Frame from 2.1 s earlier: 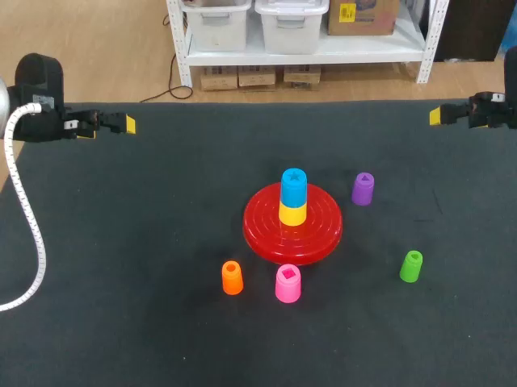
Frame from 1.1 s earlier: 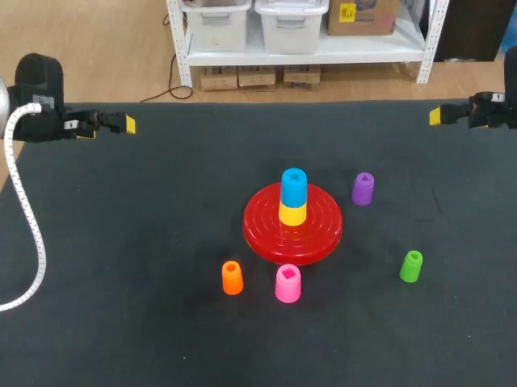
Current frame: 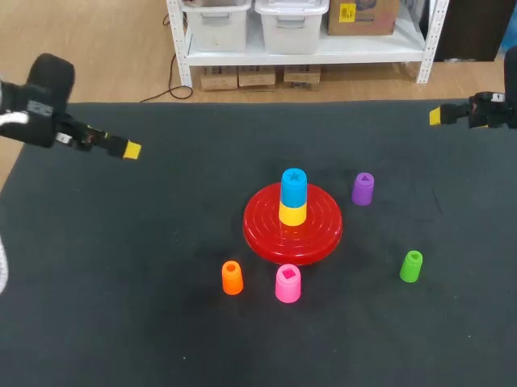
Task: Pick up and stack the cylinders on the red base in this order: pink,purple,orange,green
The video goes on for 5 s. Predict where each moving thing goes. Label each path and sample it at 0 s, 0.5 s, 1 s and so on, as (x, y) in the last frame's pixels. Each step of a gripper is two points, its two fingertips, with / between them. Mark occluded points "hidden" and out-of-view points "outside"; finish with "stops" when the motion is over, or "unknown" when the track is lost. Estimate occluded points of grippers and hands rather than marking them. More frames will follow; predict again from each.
robot's left gripper: (104, 140)/(135, 152) (99, 131)/(109, 166) (117, 149)/(117, 189) (121, 142)/(119, 181) (126, 140)/(125, 179) (122, 147)/(117, 188) (117, 144)/(114, 184) stops
robot's right gripper: (433, 120)/(469, 123) (433, 120)/(469, 123) (433, 120)/(469, 123) (433, 120)/(469, 123) (433, 120)/(469, 123) (433, 120)/(469, 123) (433, 120)/(469, 123) (433, 120)/(469, 123) (433, 120)/(469, 123) (433, 121)/(469, 123) (362, 201)/(396, 181)

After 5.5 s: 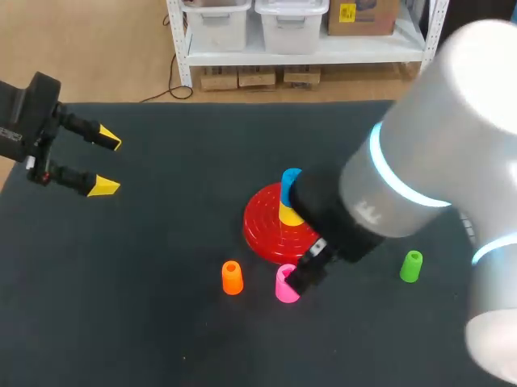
pink cylinder: (288, 283) (288, 283) (288, 283) (288, 283) (288, 283) (288, 284) (288, 273) (293, 217) (297, 161) (296, 164) (295, 166)
robot's right gripper: (299, 282)/(333, 242) (285, 298)/(322, 259) (280, 293)/(315, 253) (280, 298)/(316, 260) (269, 297)/(307, 262) (273, 292)/(306, 263) (281, 286)/(298, 272) (280, 255)/(297, 243) (291, 161)/(312, 151) (279, 158)/(299, 150) (283, 158)/(303, 151)

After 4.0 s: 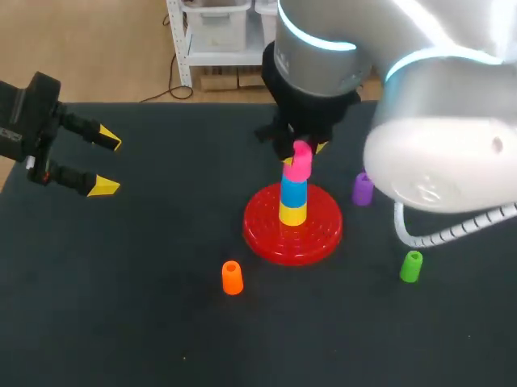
pink cylinder: (297, 161) (296, 164) (295, 166) stops
robot's right gripper: (291, 161)/(312, 151) (279, 158)/(299, 150) (283, 158)/(303, 151) (286, 170)/(307, 163) (275, 159)/(309, 150) (298, 160)/(352, 142) (336, 172)/(391, 160) (353, 164)/(402, 160) (347, 173)/(393, 168) (344, 185)/(390, 180) (355, 185)/(383, 182)

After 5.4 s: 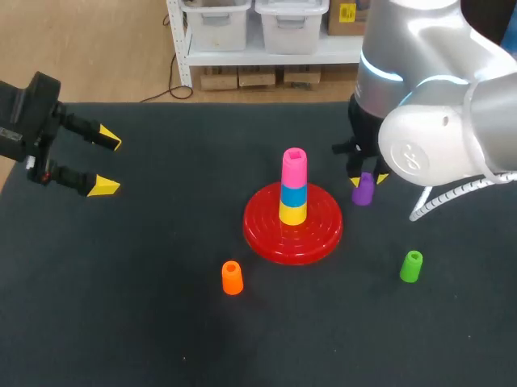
purple cylinder: (364, 189) (358, 161) (324, 133) (305, 138) (299, 140) (299, 140) (300, 141) (298, 144) (296, 145) stops
robot's right gripper: (359, 183)/(376, 181) (354, 155)/(370, 152) (322, 127)/(339, 119) (296, 134)/(312, 126) (292, 126)/(309, 118) (298, 131)/(315, 122) (298, 138)/(315, 129) (293, 136)/(310, 128) (287, 138)/(304, 130) (291, 140)/(308, 132) (291, 145)/(309, 138)

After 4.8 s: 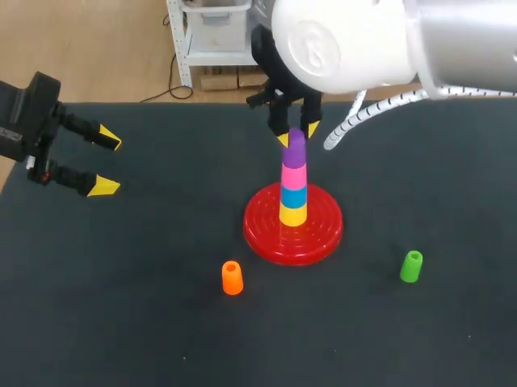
orange cylinder: (232, 277) (232, 277) (232, 277) (232, 277) (232, 277) (232, 277) (232, 277) (233, 278) (235, 245) (248, 148) (274, 112)
robot's right gripper: (288, 143)/(306, 136) (281, 133)/(306, 122) (236, 195)/(283, 163) (218, 279)/(259, 240) (212, 292)/(254, 256) (210, 291)/(253, 259) (218, 283)/(249, 261) (224, 279)/(242, 267) (228, 257)/(242, 249) (237, 147)/(255, 140) (268, 97)/(287, 93)

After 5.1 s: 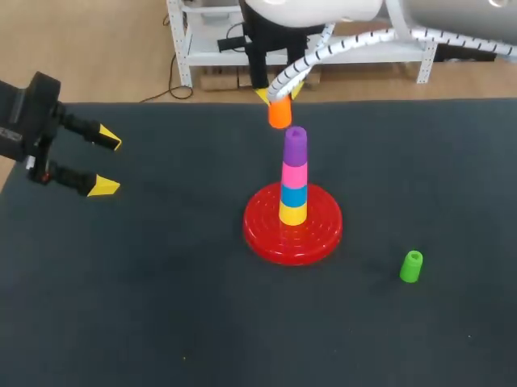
orange cylinder: (279, 108) (286, 114) (292, 120) (295, 125) stops
robot's right gripper: (272, 99)/(291, 96) (281, 111)/(299, 108) (286, 111)/(304, 109) (291, 115)/(310, 113) (287, 113)/(307, 112) (321, 126)/(382, 118) (375, 218)/(432, 209) (381, 239)/(436, 230) (383, 241)/(438, 232) (390, 250)/(445, 245) (394, 260)/(441, 256)

